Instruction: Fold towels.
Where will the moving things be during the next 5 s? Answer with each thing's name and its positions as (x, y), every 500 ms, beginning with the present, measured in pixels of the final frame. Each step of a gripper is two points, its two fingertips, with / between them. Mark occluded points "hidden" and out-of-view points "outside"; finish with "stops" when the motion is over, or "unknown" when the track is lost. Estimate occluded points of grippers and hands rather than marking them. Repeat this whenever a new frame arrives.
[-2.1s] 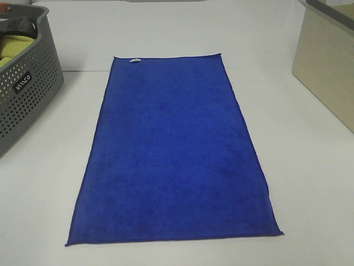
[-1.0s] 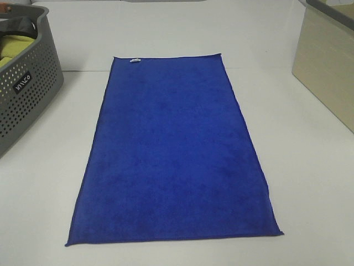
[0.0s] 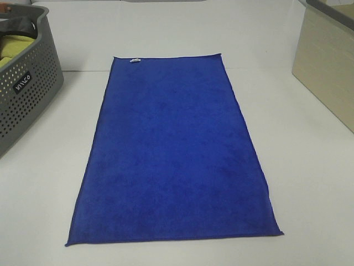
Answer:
left gripper: outside outside outside outside outside outside outside (71, 179)/(45, 192) (85, 186)/(68, 196) (99, 193)/(90, 200) (104, 198)/(101, 203)
right gripper: outside outside outside outside outside outside outside (275, 178)/(307, 190) (266, 187)/(287, 196) (257, 196)/(266, 203) (254, 202)/(257, 207)

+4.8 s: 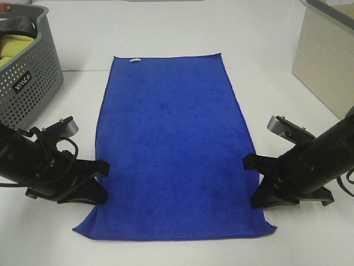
blue towel: (174, 155) (174, 162) (174, 168) (172, 138) (169, 120) (168, 105) (170, 105) (170, 108) stops
left gripper: (107, 197)/(104, 202) (100, 199)/(98, 204) (93, 201)/(91, 207) (97, 150)/(94, 156) (106, 100)/(103, 105) (114, 67)/(111, 72) (121, 60)/(104, 65) (122, 73)/(95, 79) (118, 95)/(90, 101) (114, 112)/(85, 117) (115, 116)/(87, 122)
right gripper: (251, 202)/(254, 207) (258, 203)/(261, 209) (264, 204)/(267, 210) (260, 140)/(263, 146) (236, 91)/(239, 95) (227, 65)/(230, 69) (225, 63)/(234, 68) (225, 72)/(241, 78) (228, 84)/(250, 92) (231, 101)/(256, 111) (227, 109)/(250, 119)

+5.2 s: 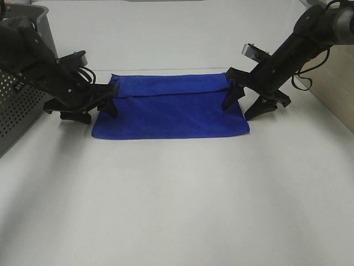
blue towel: (170, 108) (172, 110) (175, 115) (175, 111) (173, 93) (173, 96) stops
left gripper: (116, 116)/(90, 123) (115, 122)/(111, 124) (113, 119)/(110, 120) (114, 103)/(111, 105) (114, 76)/(111, 78) (120, 82)/(102, 88) (119, 83)/(90, 91) (117, 85)/(92, 93) (118, 91)/(103, 95) (119, 96)/(114, 98) (139, 88)/(135, 90)
right gripper: (223, 109)/(246, 119) (227, 121)/(230, 122) (234, 125)/(237, 126) (234, 111)/(238, 112) (229, 85)/(232, 87) (223, 90)/(239, 95) (221, 86)/(250, 93) (221, 82)/(254, 90) stops

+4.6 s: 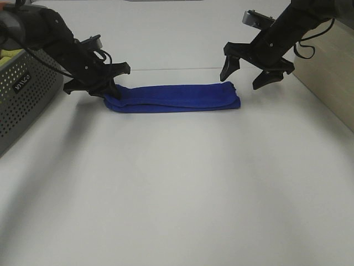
blue towel: (173, 98) (172, 96) (171, 93) (174, 92) (179, 92) (179, 92) stops
left gripper: (119, 97)/(116, 99) (143, 86)/(140, 88) (167, 74)/(163, 76) (185, 51)/(173, 59) (189, 18)/(165, 34) (153, 0)/(131, 12) (150, 0)/(127, 15) (148, 4)/(124, 19) outside outside outside
right gripper: (222, 80)/(254, 89) (222, 82)/(254, 91) (221, 84)/(254, 93) (221, 80)/(254, 89) (215, 65)/(247, 77) (187, 43)/(209, 66) (177, 55)/(192, 80) (184, 70)/(204, 89) (202, 64)/(230, 80) (231, 36)/(267, 49) (267, 5)/(304, 26)

